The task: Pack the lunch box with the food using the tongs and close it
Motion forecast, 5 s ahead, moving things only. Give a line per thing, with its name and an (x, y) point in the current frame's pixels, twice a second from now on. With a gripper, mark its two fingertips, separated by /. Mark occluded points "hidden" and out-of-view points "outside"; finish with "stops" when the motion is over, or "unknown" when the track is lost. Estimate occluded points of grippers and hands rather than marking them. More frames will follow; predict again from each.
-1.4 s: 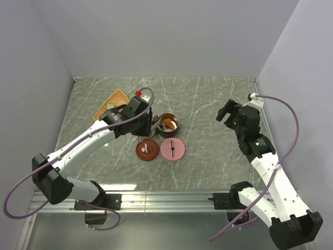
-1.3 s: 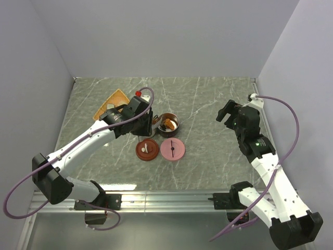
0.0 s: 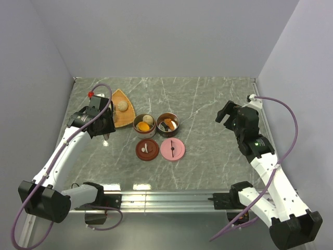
metal tongs: (106, 125) (106, 124) (107, 122) (113, 122) (146, 123) (160, 126) (163, 128) (164, 128) (155, 126) (130, 120) (106, 114)
black and white sushi roll: hidden hidden hidden hidden (168, 113) (172, 117) (175, 121) stops
robot's left gripper: (105, 131)/(112, 129) (107, 133)/(114, 131) (109, 131)/(113, 130) (108, 127)/(112, 126) (144, 123)/(149, 123) (155, 131)/(160, 131) (159, 133)/(163, 133) (158, 132)/(166, 133) (151, 127)/(160, 127) (105, 120)/(114, 118) (99, 121)/(108, 118)

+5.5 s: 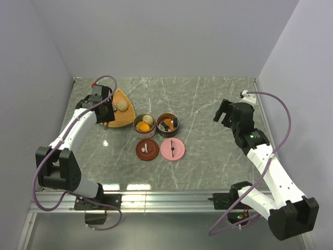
metal tongs: (109, 116) (110, 117) (111, 117) (111, 116) (110, 117) (109, 117) (123, 120) (150, 125) (159, 130) (156, 131) (148, 123)
black and white sushi roll: (111, 108) (112, 108) (112, 109) (112, 109) (112, 110) (112, 110) (130, 112) (159, 118) (169, 123) (168, 126) (168, 127)
robot's left gripper: (103, 121)/(111, 120) (106, 122)/(112, 121) (106, 122)/(113, 121) (106, 123)/(113, 121) (107, 122)/(112, 121) (103, 122)/(108, 121) (125, 120)/(131, 119) (150, 127)/(156, 128) (152, 135)/(157, 136) (154, 137)/(159, 138) (152, 137)/(162, 138)

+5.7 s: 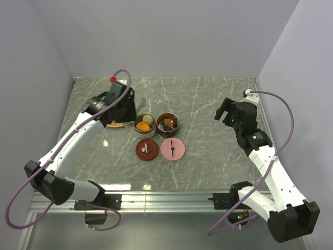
metal tongs: (135, 112) (117, 111) (118, 112) (118, 113) (115, 108) (136, 112) (154, 124) (156, 129) (155, 129) (159, 130) (161, 125)
round beige bun: hidden (122, 106) (122, 106) (122, 105) (121, 99) (146, 101) (167, 116) (167, 121) stops
robot's left gripper: (126, 119)/(135, 118) (108, 117)/(117, 115) (111, 116)/(118, 115) (114, 118)/(119, 117) (111, 112)/(116, 111) (134, 117)/(138, 117) (148, 129)/(152, 129) (151, 133)/(155, 133) (150, 132)/(153, 132) (152, 132)/(160, 134) (153, 127)/(163, 128)

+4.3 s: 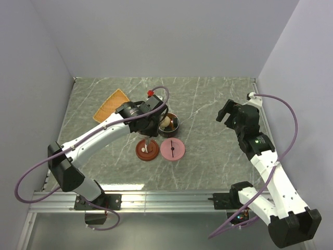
metal tongs: (155, 129) (160, 127) (162, 122) (157, 118) (113, 110) (84, 109) stops
robot's left gripper: (151, 133)/(155, 134) (152, 129)/(162, 131) (155, 127)/(164, 129) (153, 124)/(162, 126) (106, 113)/(115, 112) (80, 113)/(87, 111) (81, 118)/(88, 116) (83, 124)/(90, 122) (79, 115)/(88, 113) (73, 117)/(89, 112) (67, 105)/(85, 98)
robot's right gripper: (220, 111)/(237, 118) (220, 112)/(236, 118) (220, 112)/(236, 118) (219, 112)/(236, 118) (218, 111)/(235, 118) (217, 112)/(234, 118) (214, 113)/(231, 118) (212, 111)/(229, 115) (210, 107)/(226, 111) stops

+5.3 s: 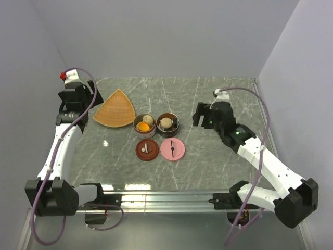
round pink lid: (172, 149) (172, 149) (172, 149) (174, 143) (178, 128) (182, 114) (175, 117) (170, 121) stops
robot's left gripper: (78, 102)/(97, 95) (85, 113)/(103, 107) (88, 113)/(106, 107) (89, 113)/(107, 107) (87, 113)/(106, 108) (88, 113)/(107, 108) (88, 114)/(107, 109) stops
robot's right gripper: (193, 116)/(210, 117) (169, 139)/(182, 136) (169, 148)/(178, 145) (169, 151)/(173, 150) (181, 147)/(181, 147) (184, 116)/(184, 116) (172, 121)/(172, 121) (170, 122)/(170, 122) stops

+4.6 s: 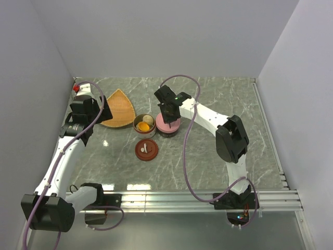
robot's right gripper: (168, 122)/(168, 122) (168, 123)/(169, 123) (164, 125)/(170, 123) (163, 123)/(170, 121) (165, 120)/(168, 119) (164, 117)/(166, 116) (165, 117)/(168, 117) (165, 117)/(167, 117) (164, 116)/(166, 116) stops

